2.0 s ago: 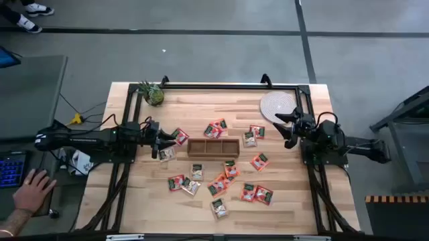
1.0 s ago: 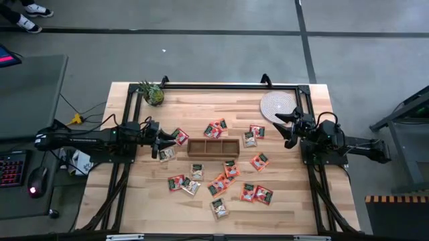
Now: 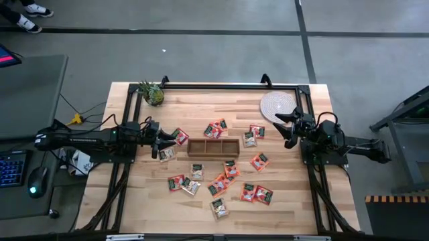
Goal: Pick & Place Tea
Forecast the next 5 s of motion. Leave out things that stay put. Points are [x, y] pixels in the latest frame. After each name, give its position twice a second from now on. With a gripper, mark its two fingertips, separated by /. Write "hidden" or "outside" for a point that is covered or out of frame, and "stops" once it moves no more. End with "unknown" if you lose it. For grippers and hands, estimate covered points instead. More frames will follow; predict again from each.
robot's left gripper: [175, 139]/[176, 144] [175, 139]/[176, 144] [175, 140]/[176, 144] [174, 140]/[175, 144] [172, 129]/[174, 134] [162, 140]/[163, 145] [155, 145]/[156, 150] [156, 149]/[158, 154] [160, 153]/[163, 162] [163, 152]/[165, 163] [162, 149]/[165, 164]

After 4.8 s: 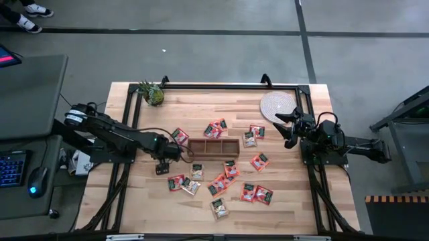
robot's left gripper: [163, 150]/[165, 164] [164, 151]/[165, 164] [164, 156]/[165, 164] [164, 159]/[164, 159] [164, 148]/[164, 148] [178, 139]/[178, 139] [188, 130]/[188, 130] [194, 131]/[194, 131] [194, 136]/[194, 136] [194, 139]/[194, 139] [195, 141]/[194, 141]

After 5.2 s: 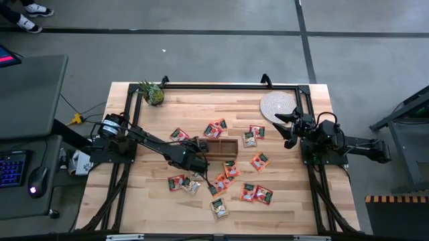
robot's left gripper: [195, 141]/[193, 142] [198, 136]/[192, 137] [200, 128]/[194, 131] [190, 119]/[189, 126] [175, 132]/[180, 138] [166, 149]/[172, 152] [172, 172]/[177, 173] [176, 176]/[182, 177] [182, 170]/[188, 170] [186, 171]/[193, 172] [185, 167]/[195, 169]

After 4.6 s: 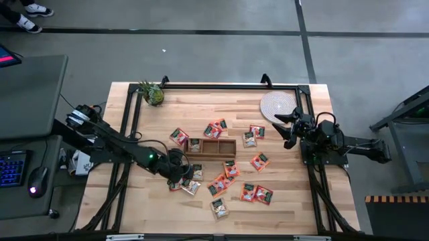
robot's left gripper: [185, 171]/[194, 173] [184, 167]/[195, 169] [188, 167]/[198, 169] [189, 169]/[200, 170] [193, 169]/[203, 170] [194, 170]/[202, 170] [195, 169]/[199, 169] [196, 169]/[196, 169] [196, 167]/[196, 167] [199, 167]/[199, 167] [199, 165]/[199, 165]

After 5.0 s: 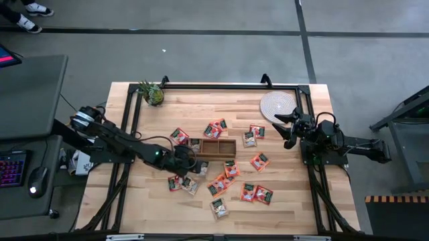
robot's left gripper: [199, 165]/[199, 165] [199, 160]/[199, 160] [191, 150]/[191, 150] [191, 158]/[191, 158] [195, 166]/[195, 166] stops
robot's right gripper: [272, 124]/[274, 115] [272, 124]/[274, 116] [272, 124]/[274, 116] [272, 124]/[274, 116] [272, 124]/[274, 115] [272, 124]/[274, 116] [272, 124]/[274, 115] [275, 129]/[274, 120] [260, 129]/[260, 120] [238, 145]/[235, 136] [226, 165]/[225, 160]

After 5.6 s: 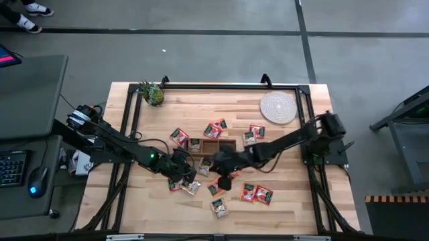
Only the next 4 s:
robot's left gripper: [194, 169]/[194, 169] [194, 169]/[194, 169] [194, 169]/[194, 169] [194, 170]/[194, 170] [194, 170]/[194, 170] [194, 170]/[194, 170] [194, 170]/[195, 170] [198, 166]/[203, 169] [198, 171]/[204, 173]
robot's right gripper: [210, 171]/[210, 171] [209, 171]/[209, 171] [209, 170]/[209, 170] [206, 170]/[206, 170] [206, 171]/[206, 171] [207, 176]/[207, 176] [208, 181]/[208, 181] stops

